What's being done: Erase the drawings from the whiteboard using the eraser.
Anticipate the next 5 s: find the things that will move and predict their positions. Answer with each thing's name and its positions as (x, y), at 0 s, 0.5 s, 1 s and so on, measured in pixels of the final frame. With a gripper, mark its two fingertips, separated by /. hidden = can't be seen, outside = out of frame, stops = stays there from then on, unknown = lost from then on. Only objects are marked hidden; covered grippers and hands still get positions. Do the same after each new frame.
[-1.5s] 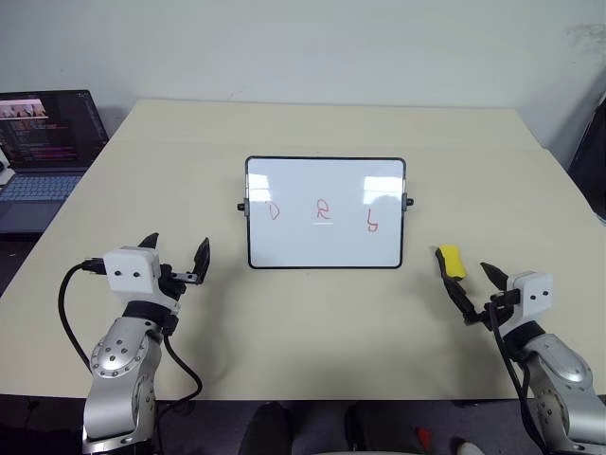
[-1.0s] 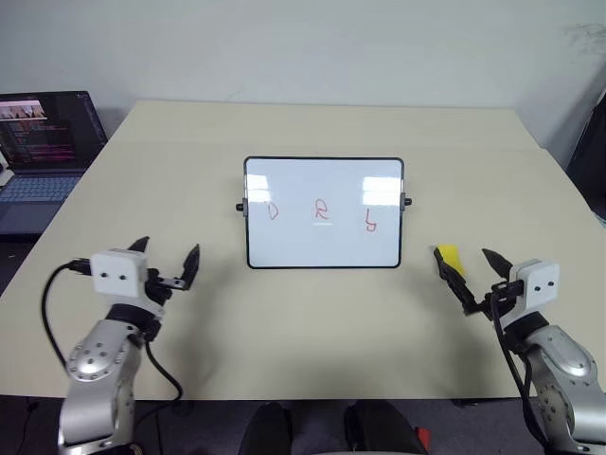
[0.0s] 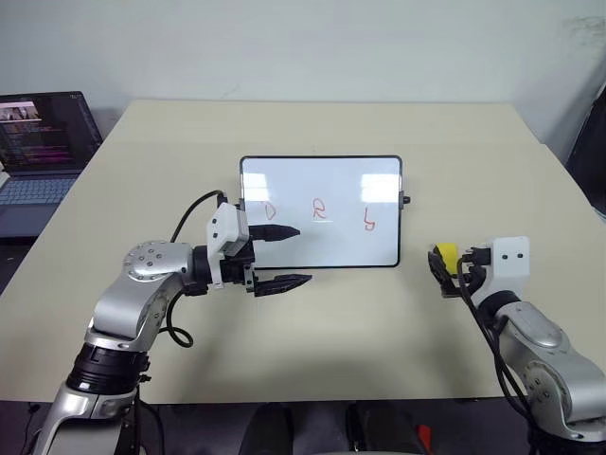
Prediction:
yellow and black eraser: (446, 262) (446, 262) (446, 262) (434, 266) (413, 276) (373, 265) (308, 223) (275, 199) (270, 200) (267, 214) (279, 228)
left gripper: (300, 232)/(312, 277) (305, 235)/(315, 281) (310, 237)/(318, 285) (286, 241)/(302, 283) (246, 247)/(273, 278) (210, 250)/(245, 273) (208, 244)/(241, 270) (210, 244)/(242, 271) (215, 246)/(246, 274) (218, 250)/(248, 278) (226, 251)/(255, 281)
right gripper: (429, 252)/(471, 249) (428, 251)/(465, 248) (427, 250)/(460, 248) (418, 257)/(442, 252) (394, 270)/(414, 262) (352, 264)/(369, 249) (293, 226)/(310, 212) (264, 203)/(279, 190) (259, 205)/(273, 190) (257, 221)/(269, 205) (268, 236)/(276, 219)

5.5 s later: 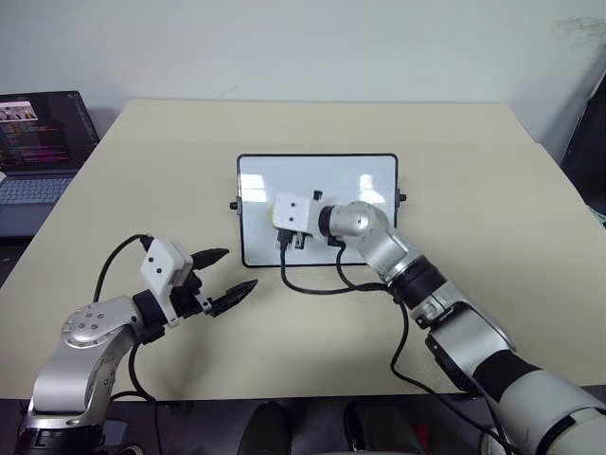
yellow and black eraser: (285, 216) (282, 211) (325, 236) (358, 264) (329, 200) (321, 217) (329, 192) (326, 195) (322, 200) (321, 209) (320, 217)
left gripper: (229, 250)/(258, 280) (232, 250)/(260, 280) (247, 245)/(273, 278) (259, 234)/(282, 270) (255, 242)/(277, 277) (252, 243)/(276, 279) (253, 239)/(277, 276) (254, 241)/(277, 278) (255, 242)/(277, 279) (258, 243)/(279, 281) (261, 243)/(281, 282)
right gripper: (275, 225)/(281, 207) (271, 219)/(279, 202) (305, 240)/(320, 223) (338, 266)/(352, 248) (313, 200)/(330, 186) (308, 220)/(324, 205) (317, 195)/(333, 181) (312, 197)/(330, 183) (309, 203)/(326, 188) (309, 212)/(325, 197) (308, 222)/(324, 206)

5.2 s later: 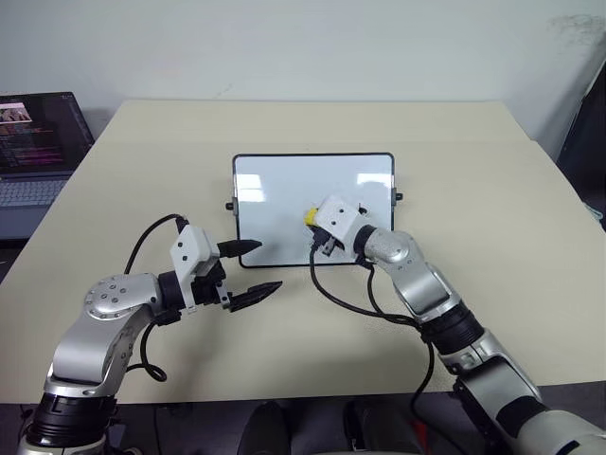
yellow and black eraser: (320, 221) (344, 225) (368, 250) (379, 237) (375, 222) (371, 217) (371, 231) (371, 231) (379, 218) (414, 237) (445, 259)
left gripper: (262, 244)/(282, 282) (270, 240)/(289, 280) (281, 235)/(298, 277) (287, 235)/(302, 277) (282, 243)/(298, 284) (278, 247)/(296, 288) (279, 247)/(297, 288) (280, 247)/(297, 287) (285, 244)/(301, 286) (304, 241)/(317, 287) (324, 241)/(332, 290)
right gripper: (308, 226)/(324, 209) (331, 228)/(346, 213) (354, 252)/(368, 236) (364, 236)/(380, 222) (360, 222)/(377, 208) (358, 218)/(375, 205) (358, 232)/(375, 219) (358, 234)/(375, 219) (364, 220)/(381, 206) (396, 234)/(418, 224) (426, 252)/(452, 246)

